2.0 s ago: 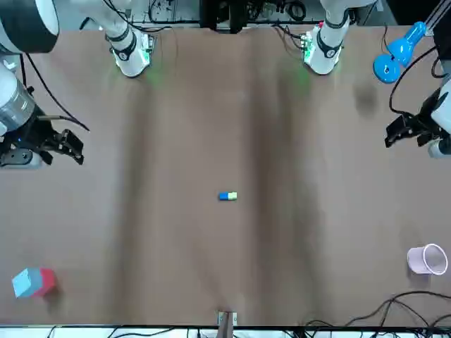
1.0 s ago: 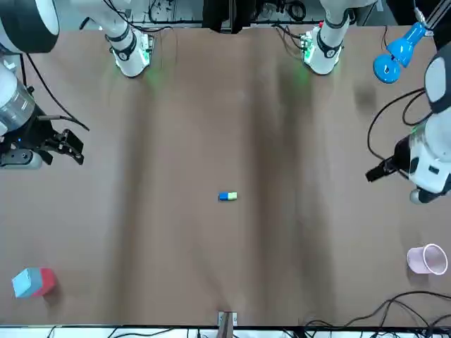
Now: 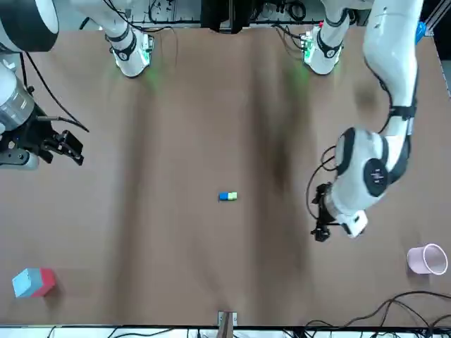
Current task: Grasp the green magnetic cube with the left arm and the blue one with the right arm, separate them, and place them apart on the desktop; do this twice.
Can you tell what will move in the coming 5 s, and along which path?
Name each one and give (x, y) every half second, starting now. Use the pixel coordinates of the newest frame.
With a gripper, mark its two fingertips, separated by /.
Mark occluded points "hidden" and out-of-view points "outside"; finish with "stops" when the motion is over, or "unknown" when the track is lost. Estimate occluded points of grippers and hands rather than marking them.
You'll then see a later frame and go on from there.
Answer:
left gripper: (80, 165)/(82, 157) (82, 165)/(84, 157) (113, 166)/(116, 159) (157, 178)/(162, 173) (202, 190)/(208, 187) (213, 200)/(217, 195) (218, 204)/(222, 196) (222, 205)/(224, 194) stops
right gripper: (321, 241)/(314, 233) (283, 232)/(278, 225) (261, 225)/(256, 219) (253, 220)/(249, 213) (245, 214)/(242, 206) (240, 210)/(238, 199) (240, 208)/(237, 195) (240, 208)/(237, 195) (239, 207)/(237, 195) (238, 205)/(236, 194) (237, 202)/(236, 193)

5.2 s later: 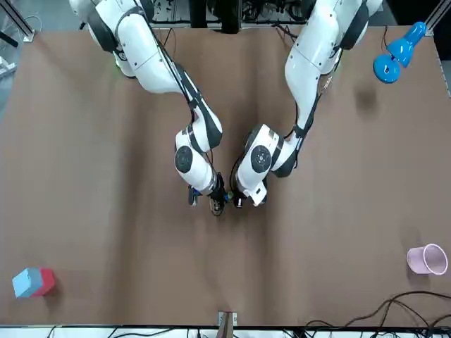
right gripper: (236, 201)/(235, 193) (237, 201)/(236, 193) (237, 202)/(237, 194) (237, 202)/(236, 194) (237, 201)/(236, 194) (236, 201)/(236, 194) (236, 201)/(235, 193) (236, 201)/(235, 193) (238, 203)/(237, 195) (248, 213)/(247, 206) (258, 224)/(256, 217)

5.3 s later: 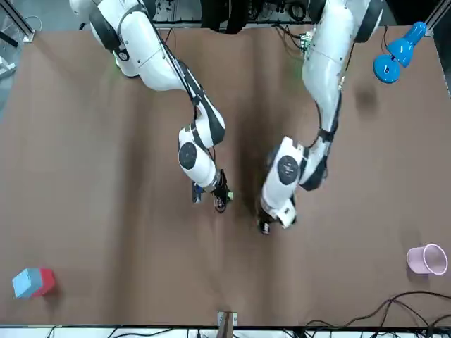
right gripper: (264, 230)/(262, 223) (269, 251)/(265, 247) (270, 266)/(265, 264) (269, 278)/(265, 276) (258, 254)/(251, 253) (254, 230)/(248, 227) (244, 212)/(240, 203) (237, 205)/(234, 193) (235, 203)/(233, 192) stops

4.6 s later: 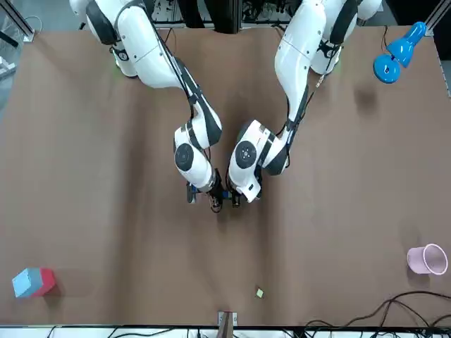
green magnetic cube: (230, 195) (230, 195) hidden hidden hidden hidden hidden hidden hidden hidden (271, 84)
left gripper: (222, 199)/(223, 191) (222, 199)/(223, 191) (222, 199)/(223, 191) (222, 199)/(222, 191) (221, 199)/(222, 191) (222, 200)/(222, 191) (221, 205)/(221, 191) (210, 211)/(211, 195) (201, 214)/(202, 198) stops
right gripper: (234, 203)/(232, 192) (233, 201)/(232, 192) (232, 200)/(231, 192) (232, 200)/(231, 192) (233, 201)/(232, 193) (259, 193)/(258, 186) (280, 149)/(279, 142) (276, 111)/(274, 104) (271, 94)/(270, 86) (272, 115)/(270, 105) (264, 183)/(261, 174)

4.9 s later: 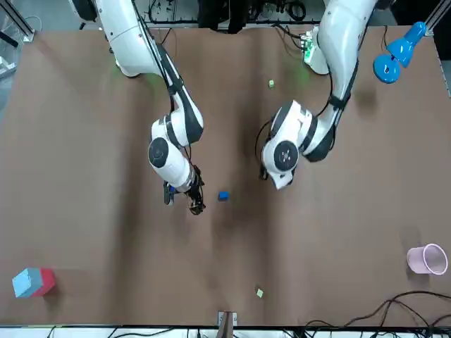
left gripper: (202, 211)/(203, 196) (204, 210)/(205, 195) (206, 208)/(207, 194) (208, 206)/(210, 194) (210, 204)/(212, 194) (211, 203)/(214, 193) (214, 203)/(217, 193) (219, 202)/(222, 192) stops
right gripper: (265, 177)/(263, 167) (259, 209)/(255, 200) (250, 219)/(246, 209) (239, 214)/(235, 202) (230, 209)/(227, 196) (229, 205)/(227, 194) (228, 202)/(228, 194) stops

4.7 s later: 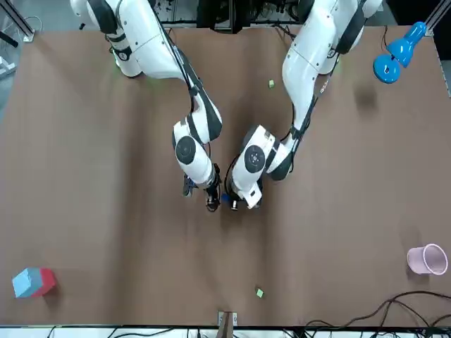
blue magnetic cube: (228, 198) (228, 197) (227, 195) (227, 194) hidden hidden hidden hidden hidden (207, 184) (204, 188)
left gripper: (216, 206)/(219, 195) (218, 204)/(221, 193) (220, 202)/(222, 191) (221, 200)/(223, 190) (221, 199)/(223, 190) (221, 197)/(223, 190) (217, 200)/(218, 193) (204, 197)/(205, 190) (195, 170)/(196, 163) (197, 130)/(198, 123) (196, 109)/(197, 102)
right gripper: (230, 202)/(230, 194) (230, 201)/(229, 193) (229, 199)/(228, 192) (228, 199)/(228, 191) (228, 199)/(228, 191) (228, 199)/(228, 191) (228, 199)/(228, 191) (231, 201)/(230, 194) (228, 201)/(226, 193) (210, 188)/(208, 181) (208, 192)/(204, 185)

